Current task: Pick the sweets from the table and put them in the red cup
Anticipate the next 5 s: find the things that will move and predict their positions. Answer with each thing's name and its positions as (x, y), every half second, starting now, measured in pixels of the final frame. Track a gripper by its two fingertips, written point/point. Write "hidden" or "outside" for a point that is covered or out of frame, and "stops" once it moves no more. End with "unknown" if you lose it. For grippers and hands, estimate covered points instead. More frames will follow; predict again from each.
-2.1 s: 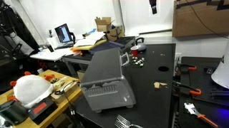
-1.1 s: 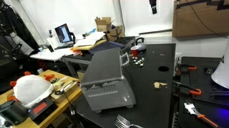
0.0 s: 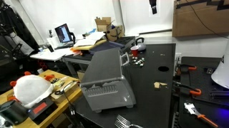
gripper: (154, 14)/(154, 14) (154, 14)/(154, 14) (153, 18)/(152, 19) (148, 27)/(145, 30) (147, 33)/(142, 36) (146, 36)/(141, 39) (146, 40)/(140, 44) (147, 42)/(141, 46) (147, 42)/(141, 46) (149, 46)/(142, 50) (151, 54)/(143, 57)

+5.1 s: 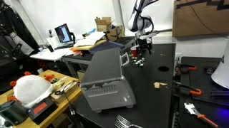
gripper: (150, 54)/(143, 57) (146, 58)/(138, 60) (146, 56)/(138, 58) (148, 56)/(140, 58) (151, 57)/(143, 59) (151, 58)/(143, 60) (149, 58)/(141, 60) (147, 59)/(139, 60) (141, 60)/(139, 61) (141, 60)/(140, 60) (142, 58)/(141, 58)

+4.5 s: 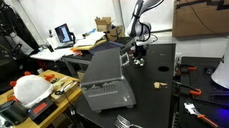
green and white wrapped sweet: (142, 60) (143, 56) (143, 52) (141, 48) (137, 47) (135, 47) hidden hidden hidden hidden hidden
gripper: (141, 60)/(140, 60) (142, 58)/(141, 58) (142, 53)/(141, 53) (139, 48)/(138, 48) (135, 47)/(134, 47) (131, 46)/(131, 46) (131, 42)/(130, 42) (133, 41)/(133, 41) (134, 41)/(134, 42) (134, 42)/(133, 42) (136, 43)/(130, 43)

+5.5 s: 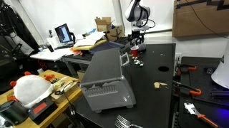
gripper: (140, 44)/(131, 45) (145, 48)/(136, 50) (148, 51)/(139, 53) (148, 56)/(140, 59) (146, 58)/(140, 61) (146, 59)/(140, 63) (144, 61)/(139, 65) (142, 61)/(137, 66) (141, 61)/(136, 66) (140, 62)/(136, 66) (138, 63)/(137, 64)

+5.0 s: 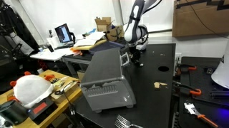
green and white wrapped sweet: (137, 62) (137, 60) (136, 57) (135, 53) (134, 48) (133, 44) (134, 43) (134, 43) (135, 44) hidden hidden
gripper: (138, 63)/(137, 64) (139, 63)/(139, 63) (140, 58)/(139, 59) (137, 54)/(137, 54) (135, 50)/(134, 51) (132, 47)/(131, 47) (132, 45)/(132, 45) (134, 45)/(133, 45) (135, 45)/(133, 46) (137, 44)/(131, 45) (138, 43)/(130, 45)

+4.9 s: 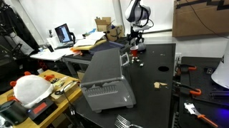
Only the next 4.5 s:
gripper: (138, 43)/(130, 45) (140, 44)/(132, 46) (143, 44)/(136, 47) (146, 44)/(139, 47) (146, 42)/(140, 45) (149, 36)/(143, 39) (148, 34)/(143, 36) (149, 32)/(145, 35) (149, 28)/(146, 30) (149, 26)/(146, 28)

